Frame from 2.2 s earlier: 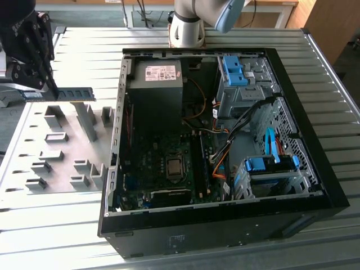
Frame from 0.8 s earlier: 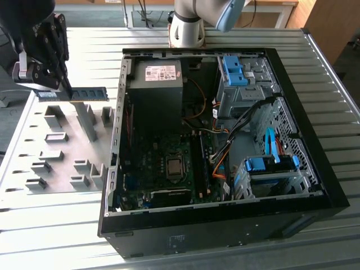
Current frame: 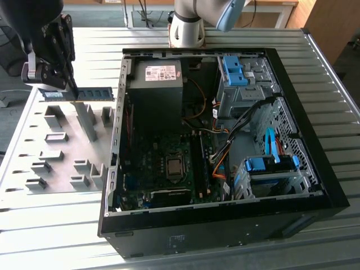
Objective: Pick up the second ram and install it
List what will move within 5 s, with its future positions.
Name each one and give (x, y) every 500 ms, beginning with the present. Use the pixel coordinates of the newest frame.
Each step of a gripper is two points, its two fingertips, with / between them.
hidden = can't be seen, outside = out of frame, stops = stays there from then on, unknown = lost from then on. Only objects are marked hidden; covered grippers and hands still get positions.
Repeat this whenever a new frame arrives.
blue RAM stick: (77, 94) (79, 94) (81, 94) (83, 94) (85, 94) (89, 94) (90, 94) (91, 94) (96, 94) (100, 94) (104, 94)
black robot gripper: (75, 98)/(76, 96) (77, 98)/(79, 96) (80, 98)/(81, 96) (82, 98)/(83, 96) (84, 98)/(85, 96) (86, 98)/(88, 96) (88, 98)/(89, 96) (89, 98)/(91, 96) (93, 98)/(95, 96) (97, 98)/(99, 96) (101, 98)/(103, 96)

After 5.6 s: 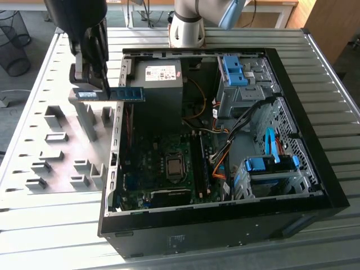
blue RAM stick: (109, 94) (114, 94) (116, 94) (116, 94) (117, 94) (122, 94) (129, 94) (137, 94) (146, 94) (154, 94) (162, 94)
black robot gripper: (106, 98)/(108, 96) (112, 98)/(113, 96) (114, 98)/(115, 96) (114, 98)/(115, 96) (115, 98)/(116, 96) (119, 98)/(120, 96) (126, 98)/(127, 96) (134, 98)/(135, 96) (142, 98)/(143, 96) (151, 98)/(151, 96) (159, 98)/(159, 96)

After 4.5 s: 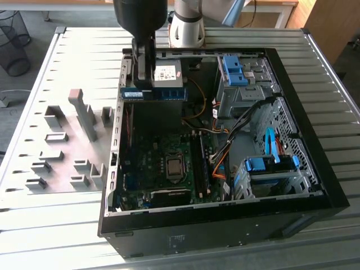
blue RAM stick: (154, 94) (162, 94) (170, 94) (178, 94) (187, 94) (196, 94) stops
black robot gripper: (151, 98)/(151, 96) (159, 98)/(159, 96) (167, 98)/(167, 96) (175, 98)/(175, 96) (184, 98)/(184, 96) (192, 98)/(192, 96) stops

